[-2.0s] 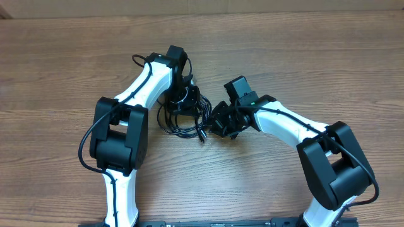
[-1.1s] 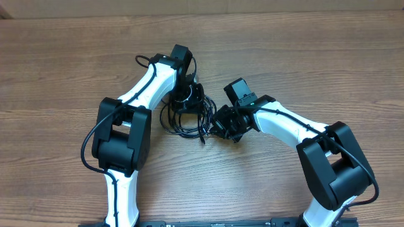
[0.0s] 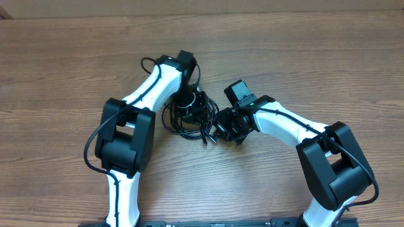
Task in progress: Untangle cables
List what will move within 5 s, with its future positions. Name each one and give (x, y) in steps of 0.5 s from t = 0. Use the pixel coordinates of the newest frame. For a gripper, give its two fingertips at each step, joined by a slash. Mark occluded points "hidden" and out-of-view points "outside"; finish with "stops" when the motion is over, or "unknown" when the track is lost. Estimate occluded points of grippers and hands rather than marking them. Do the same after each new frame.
black cable with black plugs: (190, 119) (191, 119) (190, 117) (189, 117) (188, 116) (188, 117) (188, 118) (186, 118) (187, 119) (182, 118) (173, 120)
robot's left gripper: (203, 124)/(208, 122) (203, 130)/(207, 128) (205, 125)/(205, 125) (187, 110)/(187, 110) (183, 118)/(190, 114) (173, 119)/(183, 116) (168, 120)/(178, 117) (166, 120)/(178, 116) (166, 112)/(177, 108) (157, 101)/(170, 97) (147, 103)/(169, 97)
robot's right gripper: (216, 136)/(216, 136) (216, 135)/(216, 135) (216, 135)/(216, 135) (216, 135)/(216, 135) (219, 133)/(219, 133) (237, 127)/(237, 127) (262, 125)/(262, 125) (276, 105)/(276, 105) (283, 91)/(283, 91) (248, 94)/(248, 94) (227, 113)/(227, 113)

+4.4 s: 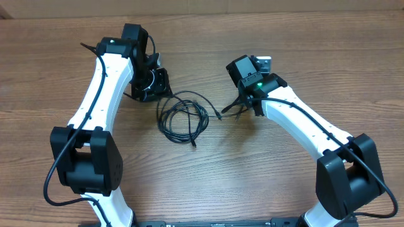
black cable with silver plugs: (199, 118) (189, 122) (182, 121) (183, 113) (186, 112) (187, 111) (190, 111) (189, 104) (187, 86) (187, 75) (186, 75)
black cable with black plugs: (184, 118) (175, 119) (169, 120) (169, 120) (169, 120) (170, 122) (172, 124) (174, 116) (180, 100) (185, 93) (185, 93)
robot's left gripper: (160, 99)/(171, 96) (147, 103)/(169, 97) (149, 104)/(171, 99) (156, 106)/(174, 102) (158, 104)/(177, 101) (171, 115)/(183, 115) (177, 130)/(188, 130) (182, 116)/(182, 116) (185, 58)/(185, 58) (186, 56)/(186, 56) (177, 56)/(177, 56)
robot's right gripper: (259, 93)/(259, 93) (230, 110)/(230, 110) (219, 97)/(219, 97) (206, 56)/(206, 56) (201, 67)/(218, 68) (246, 95)/(269, 104) (257, 106)/(281, 118) (257, 112)/(281, 123) (256, 112)/(281, 123) (235, 106)/(255, 117) (231, 99)/(249, 114)

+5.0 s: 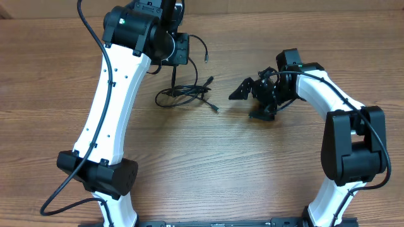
black cable with silver plugs: (186, 75) (186, 76) (186, 77) (225, 72) (245, 95) (241, 118) (237, 127) (235, 134) (238, 137) stops
black cable with black plugs: (185, 93) (185, 94) (185, 95) (215, 85) (237, 94) (238, 114) (236, 122) (236, 127) (241, 131) stops
robot's left gripper: (177, 56)/(177, 56) (176, 65)/(176, 65) (174, 70)/(175, 70) (158, 75)/(158, 75) (124, 70)/(124, 70) (115, 72)/(119, 70) (120, 87)/(142, 79) (170, 100)/(190, 98) (208, 104)/(222, 105) (227, 121)/(231, 122) (230, 121)/(235, 122)
robot's right gripper: (231, 99)/(249, 114) (200, 87)/(214, 104) (187, 90)/(195, 98) (247, 83)/(247, 83) (283, 102)/(283, 102) (274, 110)/(274, 110) (239, 104)/(263, 117) (264, 115)/(292, 128) (277, 117)/(290, 124) (279, 118)/(285, 121) (279, 117)/(285, 121)

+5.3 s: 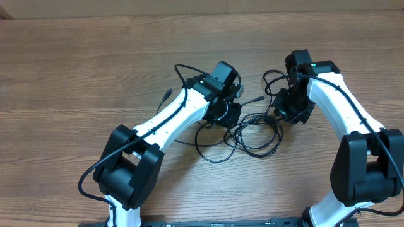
black cable with silver plugs: (238, 137) (238, 137) (238, 137) (237, 139) (237, 139) (237, 139) (229, 144) (219, 131) (217, 131) stops
black cable with black plugs: (241, 131) (241, 131) (241, 131) (239, 133) (239, 133) (239, 133) (232, 134) (222, 126) (218, 128) (213, 130) (211, 131)
robot's left gripper: (231, 122)/(236, 123) (226, 125)/(233, 126) (238, 119)/(243, 120) (242, 126)/(245, 128) (235, 125)/(240, 127) (233, 131)/(237, 133) (225, 138)/(225, 138) (215, 117)/(215, 117) (208, 111)/(208, 111) (214, 110)/(214, 110) (216, 105)/(216, 105)
robot's right gripper: (279, 117)/(285, 120) (269, 105)/(276, 109) (267, 113)/(273, 117) (263, 121)/(269, 125) (263, 121)/(269, 125) (263, 120)/(269, 125) (264, 115)/(265, 115) (262, 116)/(262, 116) (259, 118)/(259, 118) (248, 115)/(254, 121) (244, 117)/(253, 125)

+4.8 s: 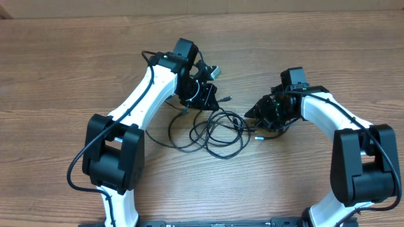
black cable with silver plugs: (215, 132) (213, 132) (214, 132) (214, 132) (216, 132) (218, 131) (210, 122) (213, 113) (216, 103) (213, 96) (204, 92)
black cable with black plugs: (211, 131) (211, 131) (211, 131) (213, 131) (214, 131) (217, 131) (208, 124) (207, 121) (207, 118) (213, 118) (224, 119)
robot's left gripper: (218, 107)/(218, 107) (206, 108)/(214, 108) (192, 124)/(201, 123) (204, 130)/(208, 129) (213, 130)/(215, 130) (219, 124)/(219, 124) (219, 105)/(219, 105) (220, 88)/(220, 88) (223, 68)/(223, 68) (205, 51)/(205, 51) (162, 31)/(161, 31)
robot's right gripper: (246, 117)/(254, 124) (243, 117)/(252, 125) (243, 118)/(252, 126) (243, 118)/(252, 126) (243, 118)/(252, 126) (246, 124)/(261, 134) (240, 122)/(256, 129) (233, 112)/(247, 118) (229, 113)/(247, 120) (240, 117)/(264, 124) (258, 119)/(286, 125)

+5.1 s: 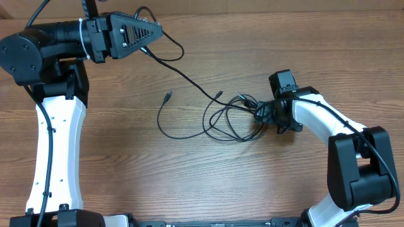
black cable with silver plugs: (202, 91) (206, 81) (193, 69) (184, 70) (174, 71) (173, 71) (179, 73) (179, 79) (179, 80) (177, 81) (169, 78)
black cable with black plugs: (226, 120) (237, 116) (266, 113) (269, 114) (272, 115) stops
robot's left gripper: (159, 30)/(159, 30) (153, 28)/(153, 28) (149, 27)/(149, 27) (145, 26)/(145, 26) (145, 26)/(145, 26) (165, 33)/(165, 33) (170, 33)/(170, 33) (155, 44)/(155, 44) (151, 58)/(151, 58) (154, 78)/(154, 78) (113, 74)/(113, 74)
robot's right gripper: (260, 119)/(288, 124) (280, 115)/(307, 126) (303, 113)/(325, 131) (316, 111)/(333, 134) (312, 109)/(329, 132) stops

